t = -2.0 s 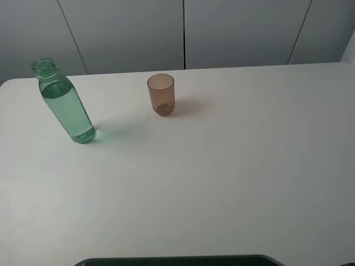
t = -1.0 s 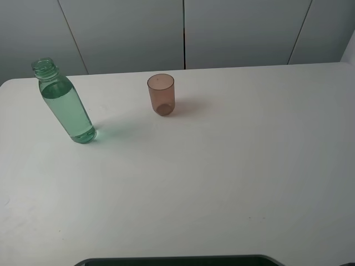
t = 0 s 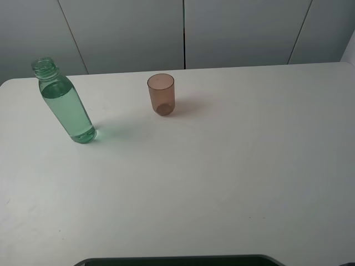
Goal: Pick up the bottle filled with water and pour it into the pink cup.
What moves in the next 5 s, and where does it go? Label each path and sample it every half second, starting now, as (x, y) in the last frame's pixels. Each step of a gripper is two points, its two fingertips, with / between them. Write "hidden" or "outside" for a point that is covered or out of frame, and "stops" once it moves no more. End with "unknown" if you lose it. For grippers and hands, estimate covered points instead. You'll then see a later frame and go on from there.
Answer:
black robot gripper: outside outside outside (25, 95)/(0, 93) (48, 109)/(12, 106) (67, 116)/(33, 112) (72, 108)/(38, 101) (81, 108)/(48, 100) (89, 111)/(56, 101) (90, 103)/(59, 92) (88, 102)/(64, 93)

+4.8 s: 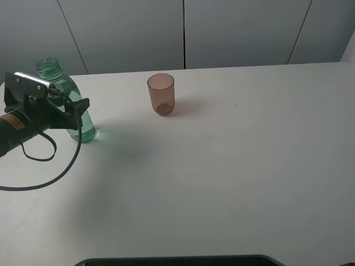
green transparent bottle: (68, 102) (68, 102) (71, 100) (76, 78) (82, 55) (96, 44) (117, 56) (116, 60) (113, 62) (112, 61) (111, 60)
black robot gripper: (88, 102)/(64, 93) (89, 102)/(64, 93) (90, 98)/(65, 93) (95, 81)/(73, 71) (101, 64)/(82, 49) (113, 58)/(98, 39) (131, 71)/(120, 49) (128, 74)/(123, 50) (124, 75)/(121, 51) stops

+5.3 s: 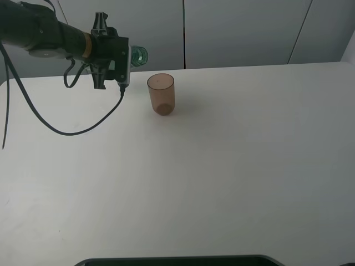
black robot gripper: (123, 73)/(123, 48) (124, 73)/(125, 48) (125, 73)/(128, 48) (127, 78)/(131, 53) (125, 78)/(130, 53) (122, 78)/(128, 54) (123, 78)/(128, 54) (122, 78)/(128, 54) (122, 78)/(129, 54) stops

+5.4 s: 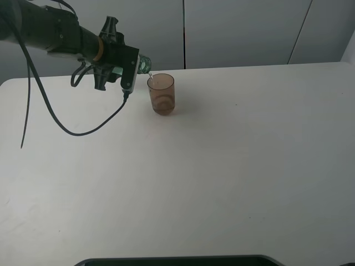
green transparent bottle: (113, 60) (114, 58) (114, 56) (114, 55) (114, 54) (113, 54) (114, 54) (117, 55) (115, 48) (100, 22) (84, 8)
black robot gripper: (124, 75)/(131, 51) (124, 73)/(132, 49) (125, 71)/(132, 47) (125, 70)/(133, 46) (124, 70)/(132, 46) (123, 70)/(132, 46) (124, 70)/(132, 46) (128, 69)/(133, 45) (128, 61)/(126, 37) (116, 30)/(103, 12) (105, 3)/(81, 0)

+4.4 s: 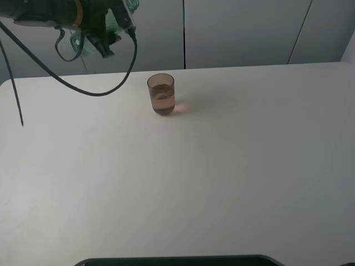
green transparent bottle: (104, 27) (87, 11) (86, 7) (88, 6) (84, 8) (73, 32) (61, 63) (57, 100) (60, 115) (66, 114) (64, 115)
black robot gripper: (120, 38)/(109, 16) (107, 9)/(86, 3) (107, 2)/(83, 0) (109, 0)/(84, 0) (103, 3)/(76, 0) (93, 27)/(64, 25) (83, 61)/(53, 61) (79, 97)/(51, 95) (81, 112)/(53, 109) (88, 112)/(60, 107) (90, 111)/(58, 105)

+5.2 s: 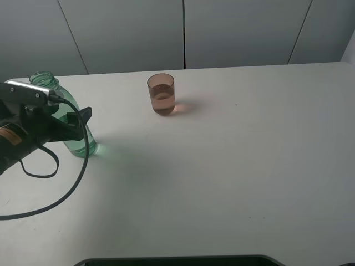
black robot gripper: (90, 111)/(57, 105) (82, 88)/(45, 83) (63, 39)/(21, 34) outside outside outside outside outside outside outside outside

